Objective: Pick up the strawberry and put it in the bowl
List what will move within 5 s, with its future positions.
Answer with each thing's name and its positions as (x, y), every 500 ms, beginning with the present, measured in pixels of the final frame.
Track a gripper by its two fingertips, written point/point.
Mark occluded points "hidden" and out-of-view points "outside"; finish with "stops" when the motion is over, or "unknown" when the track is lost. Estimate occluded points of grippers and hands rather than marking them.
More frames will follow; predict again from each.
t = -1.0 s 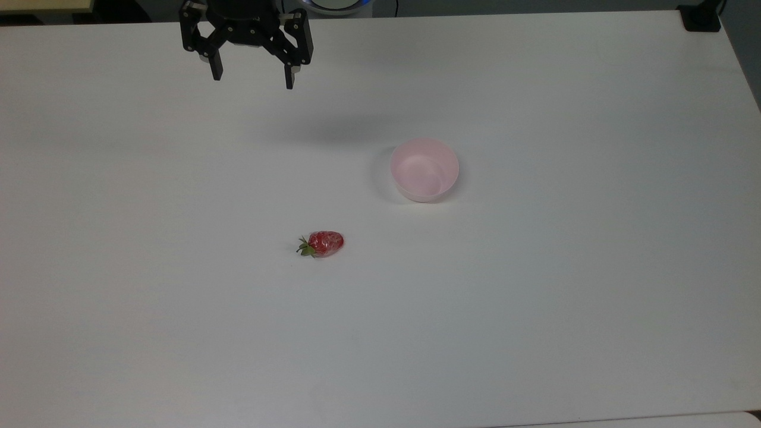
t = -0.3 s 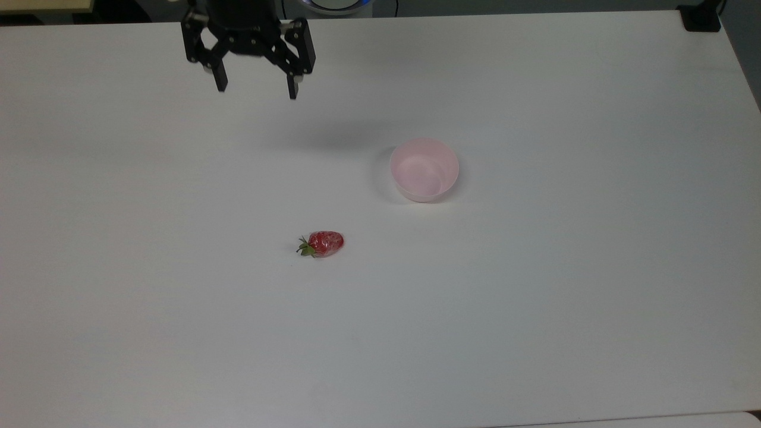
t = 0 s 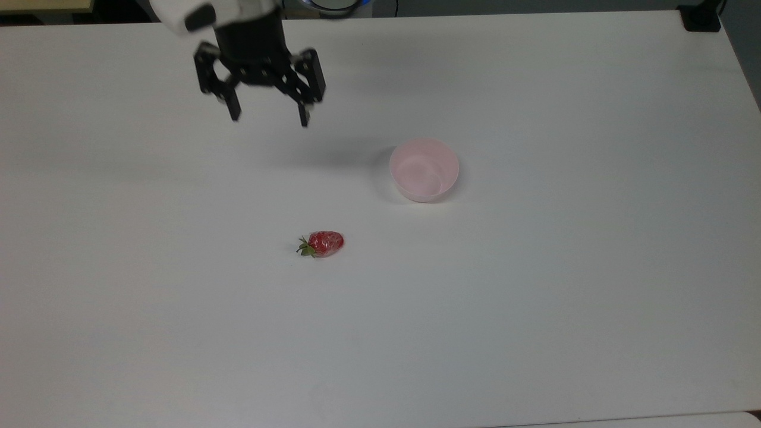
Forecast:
red strawberry: (322, 244) (322, 244) (322, 244) (336, 245) (337, 238) stops
gripper: (241, 120)/(303, 124) (292, 186)/(346, 195) (314, 229)/(361, 242) (319, 246)/(360, 262) (329, 256)/(347, 262) (332, 258)/(343, 261) (317, 236)/(328, 240) (308, 219)/(334, 225) (314, 220)/(364, 223) (323, 226)/(357, 226) (329, 227)/(350, 228)

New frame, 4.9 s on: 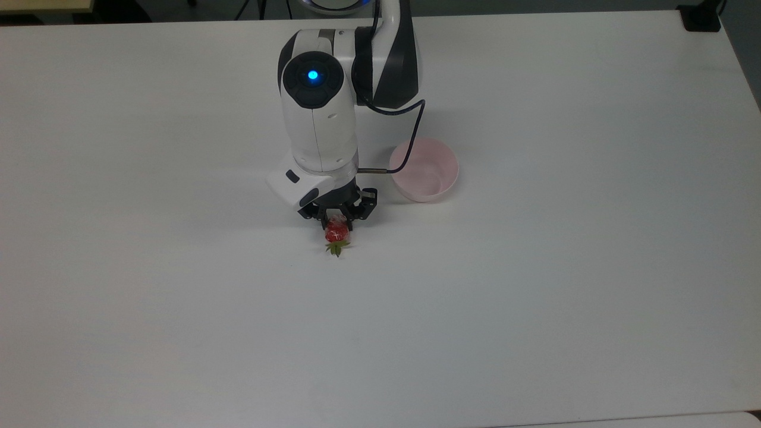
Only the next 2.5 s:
red strawberry: (337, 237) (334, 240) (333, 194) (403, 164) (414, 167) (415, 174)
gripper: (328, 227)/(351, 227) (325, 230)/(347, 230) (321, 187)/(344, 186) (398, 148)/(419, 143) (403, 150)/(432, 144) (384, 142)/(437, 138)

